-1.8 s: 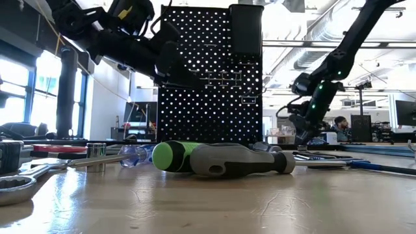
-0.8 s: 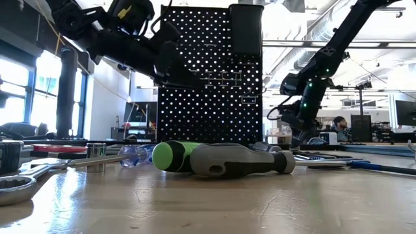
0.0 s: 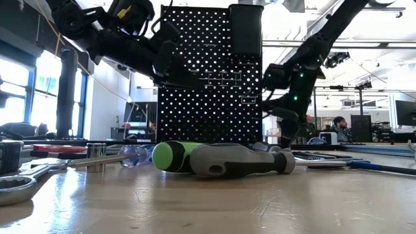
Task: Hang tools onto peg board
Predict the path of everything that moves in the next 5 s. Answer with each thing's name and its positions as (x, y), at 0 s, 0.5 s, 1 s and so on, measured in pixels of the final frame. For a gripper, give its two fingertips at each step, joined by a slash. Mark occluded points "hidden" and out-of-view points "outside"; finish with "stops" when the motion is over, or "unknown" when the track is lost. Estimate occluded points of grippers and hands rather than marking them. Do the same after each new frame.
robot's left gripper: (203, 81)/(205, 79) (202, 81)/(205, 79) (203, 80)/(205, 78) (203, 79)/(206, 77) (203, 79)/(206, 77) (205, 90)/(207, 88) (211, 97)/(214, 96) (211, 97)/(214, 96) (212, 94)/(215, 93) (213, 93)/(215, 91) (213, 91)/(216, 89)
robot's right gripper: (288, 157)/(288, 157) (286, 158)/(287, 158) (287, 155)/(287, 155) (284, 151)/(285, 151) (281, 150)/(282, 151) (275, 132)/(276, 135) (279, 139)/(282, 140) (275, 141)/(282, 142) (277, 150)/(286, 151) (280, 153)/(289, 153) (276, 159)/(286, 159)

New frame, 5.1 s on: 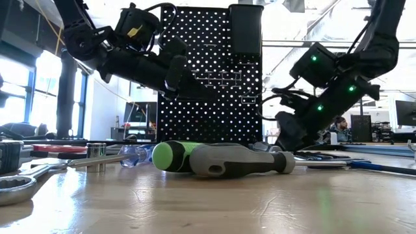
small metal socket: hidden hidden (278, 136) (275, 106) (266, 34) hidden hidden hidden hidden hidden hidden
robot's left gripper: (213, 91)/(216, 90) (213, 91)/(216, 90) (213, 92)/(216, 90) (213, 93)/(215, 91) (213, 93)/(215, 91) (211, 97)/(214, 95) (210, 101)/(213, 99) (202, 114)/(204, 112) (184, 103)/(185, 102) (162, 117)/(159, 117) (176, 129)/(172, 127)
robot's right gripper: (277, 160)/(287, 159) (282, 161)/(287, 160) (279, 150)/(283, 150) (271, 109)/(274, 111) (260, 29)/(261, 34) outside outside (238, 2)/(242, 6) outside/(241, 4) outside/(242, 1) outside/(245, 2)

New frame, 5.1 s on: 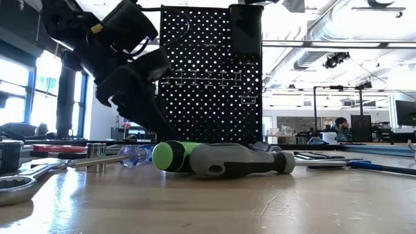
medium chrome socket: hidden hidden hidden (182, 118) (194, 44) hidden hidden hidden hidden hidden hidden
clear blue-handled screwdriver: (118, 157) (144, 155) (138, 156) (133, 157) stops
robot's left gripper: (178, 130)/(175, 128) (179, 145)/(178, 146) (180, 143)/(180, 143) (186, 123)/(186, 123) (199, 33)/(199, 32) outside outside (232, 5)/(234, 5) (233, 4)/(235, 3) outside (188, 26)/(185, 24)
robot's right gripper: outside/(245, 2) outside/(246, 3) (250, 2)/(250, 9) outside (290, 63)/(284, 73) (293, 103)/(288, 109) (289, 100)/(285, 104) stops

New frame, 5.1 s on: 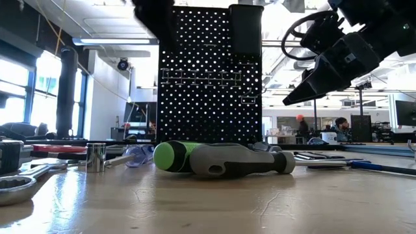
robot's left gripper: (179, 50)/(176, 48) (144, 107)/(140, 105) (144, 131)/(140, 131) (137, 144)/(133, 144) (137, 150)/(135, 150) (153, 137)/(151, 137) (187, 96)/(186, 96) (223, 23)/(222, 22) outside outside outside

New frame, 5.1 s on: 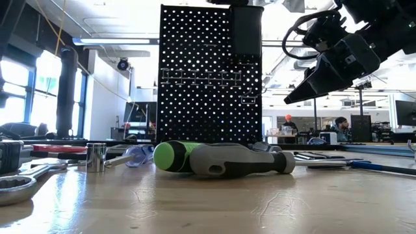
large chrome socket: (96, 157) (96, 157) (96, 157) (96, 157) (96, 157) (96, 157) (98, 157) (101, 157) (105, 156) (114, 132) (144, 62)
robot's left gripper: outside outside outside outside (159, 49)/(154, 45) (121, 96)/(112, 91) (107, 127)/(92, 127) (114, 146)/(105, 150) (116, 153)/(113, 155) (124, 140)/(121, 141) (166, 45)/(165, 44)

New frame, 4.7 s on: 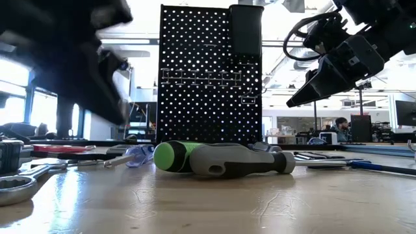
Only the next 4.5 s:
robot's left gripper: (133, 108)/(130, 109) outside outside outside (235, 3)/(237, 2) (235, 3)/(239, 1) outside outside outside outside
robot's right gripper: (292, 100)/(288, 104) (293, 101)/(288, 104) (292, 99)/(287, 103) (291, 98)/(287, 102) (290, 98)/(286, 102) (290, 98)/(286, 101) (300, 94)/(291, 100) (389, 41)/(351, 62) outside outside

